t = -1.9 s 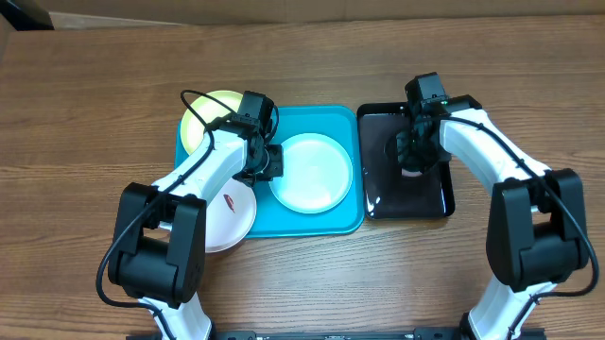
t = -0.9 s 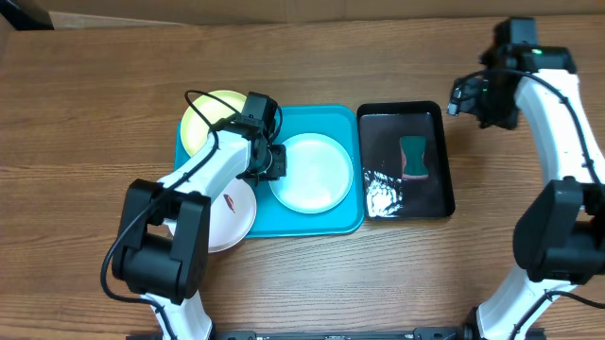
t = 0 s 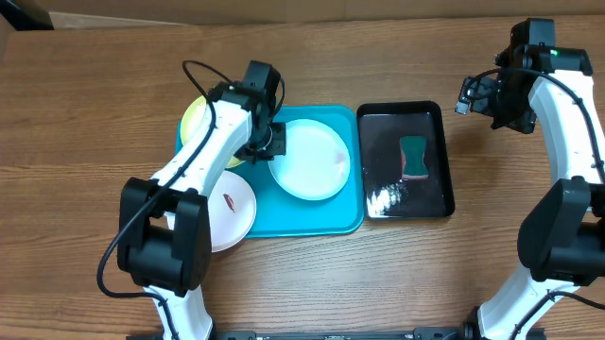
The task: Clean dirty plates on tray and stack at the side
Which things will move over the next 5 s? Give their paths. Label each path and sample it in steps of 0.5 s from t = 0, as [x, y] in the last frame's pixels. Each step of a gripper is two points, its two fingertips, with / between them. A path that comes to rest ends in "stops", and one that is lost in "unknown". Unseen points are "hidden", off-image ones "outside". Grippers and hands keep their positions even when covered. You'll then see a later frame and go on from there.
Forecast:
light blue plate: [309, 160] [314, 132] [353, 138] [386, 120] [402, 106] [402, 100] [398, 96] [354, 91] [241, 81] [84, 115] [105, 144]
robot's left gripper: [270, 158]/[270, 158] [272, 128]/[272, 128] [314, 130]/[315, 130] [351, 103]/[351, 103] [376, 99]/[376, 99] [376, 96]/[376, 96] [375, 92]/[375, 92] [369, 99]/[370, 99] [199, 97]/[200, 97] [51, 147]/[51, 147] [73, 173]/[73, 173]

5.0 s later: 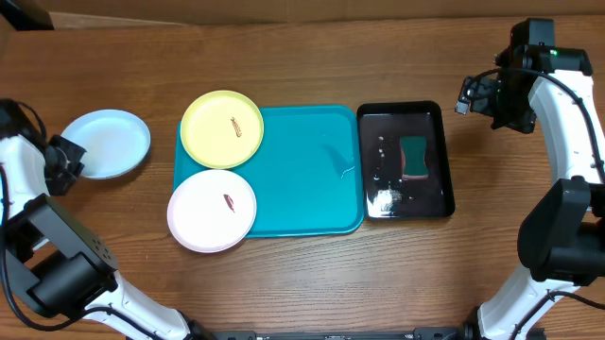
light blue plate: [105, 144] [116, 138] [126, 142] [129, 146] stops
yellow plate: [222, 129] [222, 129] [222, 129] [222, 129] [222, 129] [222, 129] [222, 129] [230, 129] [239, 129] [254, 134] [285, 151]
robot's left gripper: [73, 173]/[73, 173] [87, 164]/[87, 163] [94, 170]/[95, 170] [107, 177]/[118, 162] [163, 127]/[183, 115] [175, 140]/[190, 132] [180, 145]/[189, 141] [180, 145]/[189, 141] [187, 145]/[187, 145] [219, 150]/[219, 150] [246, 162]/[246, 162]

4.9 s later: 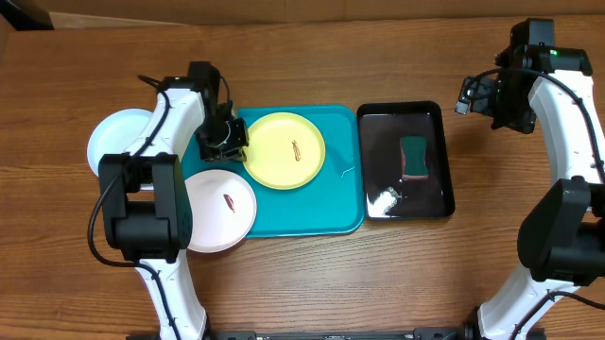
yellow plate: [284, 150] [290, 157] [302, 158] stops
robot's left gripper: [242, 160]/[243, 160] [250, 165]/[250, 165] [262, 163]/[262, 163] [259, 164]/[259, 164] [258, 163]/[258, 163] [258, 163]/[258, 163] [258, 163]/[258, 163] [258, 163]/[258, 163] [251, 164]/[262, 162] [258, 161]/[258, 161] [260, 161]/[261, 161]
robot's right gripper: [460, 110]/[505, 124] [460, 110]/[505, 124] [460, 110]/[505, 124] [440, 127]/[472, 140] [400, 151]/[434, 152] [399, 153]/[431, 155] [406, 156]/[430, 156] [420, 167]/[421, 167] [421, 151]/[422, 151] [416, 156]/[417, 156] [408, 162]/[408, 162]

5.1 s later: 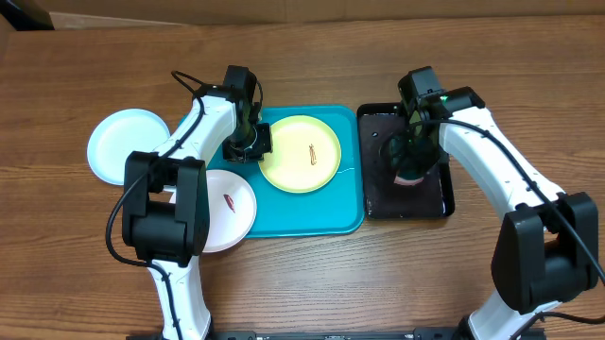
green and pink sponge: [409, 165] [410, 167] [413, 158] [413, 157] [413, 157] [412, 155] [408, 147] [404, 140] [344, 134] [328, 154] [328, 155]
robot's right gripper: [407, 163]/[408, 163] [408, 165]/[409, 165] [410, 153]/[411, 153] [410, 154]/[412, 154] [409, 154]/[412, 154] [410, 153]/[411, 153] [403, 167]/[404, 167] [402, 135]/[403, 135] [336, 128]/[336, 128] [330, 148]/[330, 148] [333, 146]/[334, 146]

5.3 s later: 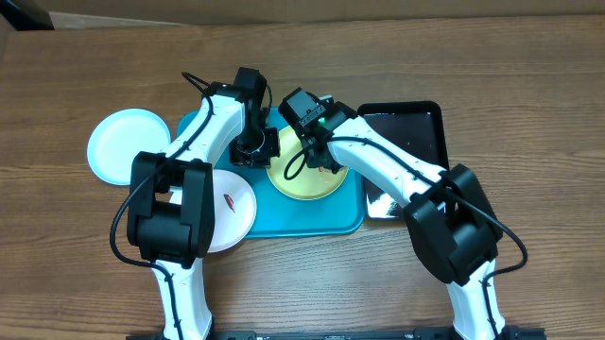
green and pink sponge: [328, 156] [331, 161] [333, 161] [335, 161] [334, 162] [331, 162] [328, 162] [334, 152] [352, 143] [401, 149] [402, 154]
robot's right gripper: [335, 150]/[336, 150] [335, 158]/[338, 158] [339, 160]/[345, 158] [337, 160]/[346, 157] [340, 160]/[341, 160] [333, 159]/[333, 159] [328, 161]/[329, 161] [294, 175]/[295, 175] [349, 140]/[350, 140] [402, 148]/[402, 148] [396, 143]/[429, 145]

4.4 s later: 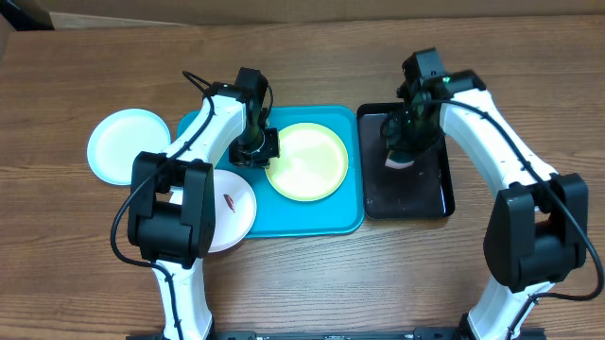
yellow plate: [306, 161] [306, 161] [306, 161] [303, 156] [323, 138] [348, 116] [372, 121] [396, 125] [405, 126] [352, 116] [298, 105]
robot's left gripper: [266, 167]/[266, 167] [265, 167]/[268, 166] [265, 166]/[268, 166] [263, 161]/[263, 161] [257, 127]/[258, 127] [307, 113]/[307, 113] [360, 123]/[360, 123] [392, 127]/[392, 127] [393, 125]/[393, 125] [359, 125]/[359, 125] [271, 117]/[271, 117]
robot's right gripper: [398, 147]/[398, 147] [395, 154]/[423, 155] [458, 110]/[502, 126] [476, 108]/[520, 128] stops

